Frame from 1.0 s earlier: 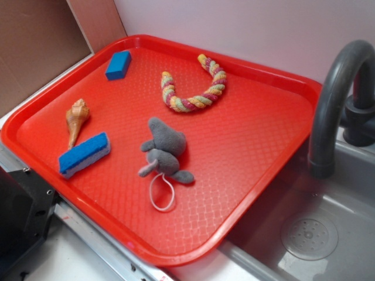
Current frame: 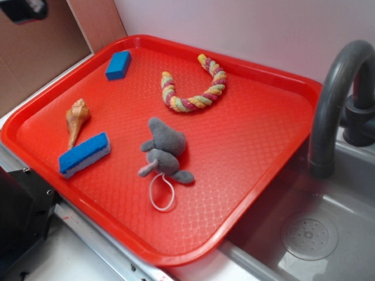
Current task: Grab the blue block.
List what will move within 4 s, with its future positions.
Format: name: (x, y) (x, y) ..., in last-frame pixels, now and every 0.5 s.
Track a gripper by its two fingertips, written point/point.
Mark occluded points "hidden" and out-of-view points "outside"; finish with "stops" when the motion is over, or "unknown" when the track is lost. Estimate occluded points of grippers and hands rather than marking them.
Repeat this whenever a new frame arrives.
blue rectangular block: (118, 66) (118, 66) (118, 66) (118, 66) (118, 66) (119, 66) (118, 65) (112, 65) (100, 30)
robot's right gripper: outside/(34, 23) (36, 41)/(77, 25) (70, 55)/(106, 41) (91, 63)/(124, 50) (105, 74)/(137, 63) (107, 74)/(138, 64) (114, 72)/(138, 66) (105, 73)/(130, 66) (97, 36)/(125, 27)

